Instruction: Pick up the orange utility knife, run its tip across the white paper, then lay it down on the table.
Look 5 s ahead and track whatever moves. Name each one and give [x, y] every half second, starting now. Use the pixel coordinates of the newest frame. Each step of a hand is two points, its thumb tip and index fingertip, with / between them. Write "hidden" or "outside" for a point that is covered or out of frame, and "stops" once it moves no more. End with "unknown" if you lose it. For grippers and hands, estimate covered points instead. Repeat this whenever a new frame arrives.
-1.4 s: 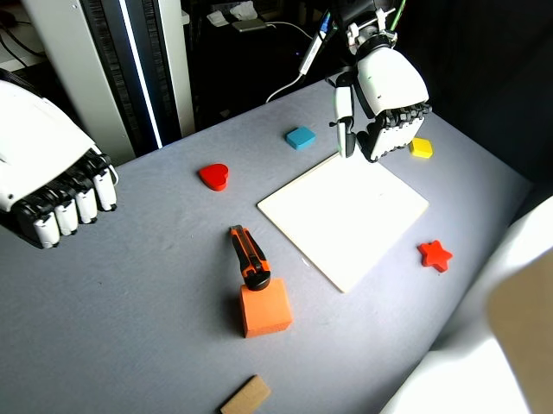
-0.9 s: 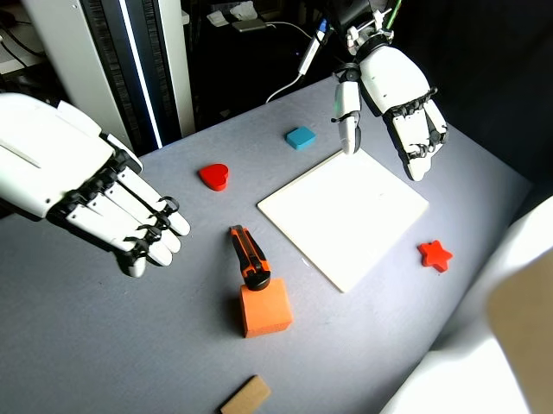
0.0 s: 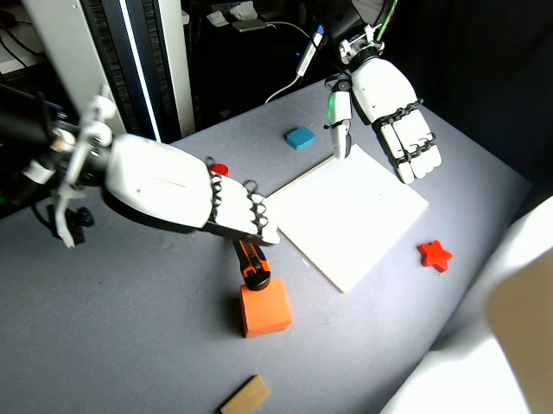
orange and black utility knife: [251, 258] [251, 258] [251, 258] [251, 258] [251, 258] [252, 256] [251, 252] [269, 242] [303, 240] [320, 249] [331, 252]
left robot hand: [226, 212]/[267, 211] [234, 227]/[278, 224] [242, 242]/[289, 236] [244, 253]/[292, 243] [243, 259]/[289, 246] [244, 270]/[280, 249] [240, 282]/[268, 247] [258, 272]/[288, 238] [296, 271]/[322, 234] [315, 283]/[338, 242] [327, 288]/[347, 246]
right robot hand: [340, 157]/[407, 181] [333, 157]/[403, 182] [326, 157]/[399, 183] [326, 159]/[395, 184] [329, 161]/[395, 185] [330, 160]/[397, 184] [331, 161]/[397, 184] [331, 161]/[397, 185] [360, 167]/[429, 186] [380, 172]/[447, 187] [390, 175]/[455, 188]

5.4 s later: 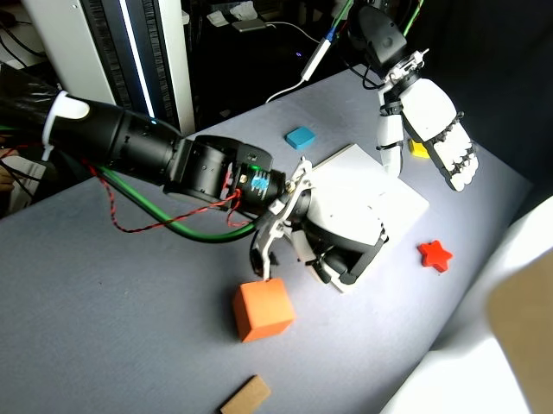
orange and black utility knife: [340, 242] [345, 234] [341, 229] [330, 227] [319, 238] [311, 226] [292, 224] [263, 244] [268, 249] [273, 252] [274, 253]
orange cube: [263, 310] [263, 314] [263, 315] [263, 315] [263, 315] [263, 315] [263, 315] [263, 315] [267, 317] stops
left robot hand: [335, 279]/[355, 236] [340, 272]/[359, 228] [340, 264]/[356, 224] [333, 254]/[345, 220] [323, 270]/[335, 229] [316, 257]/[328, 220] [290, 255]/[308, 221] [247, 274]/[278, 241] [245, 266]/[284, 247] [245, 247]/[297, 240] [238, 226]/[287, 226]
right robot hand: [392, 176]/[457, 190] [391, 178]/[456, 191] [391, 179]/[455, 195] [391, 179]/[455, 194] [389, 179]/[453, 194] [389, 179]/[453, 194] [385, 180]/[449, 196] [367, 181]/[431, 203] [335, 177]/[399, 205] [325, 175]/[389, 204] [324, 174]/[382, 203]

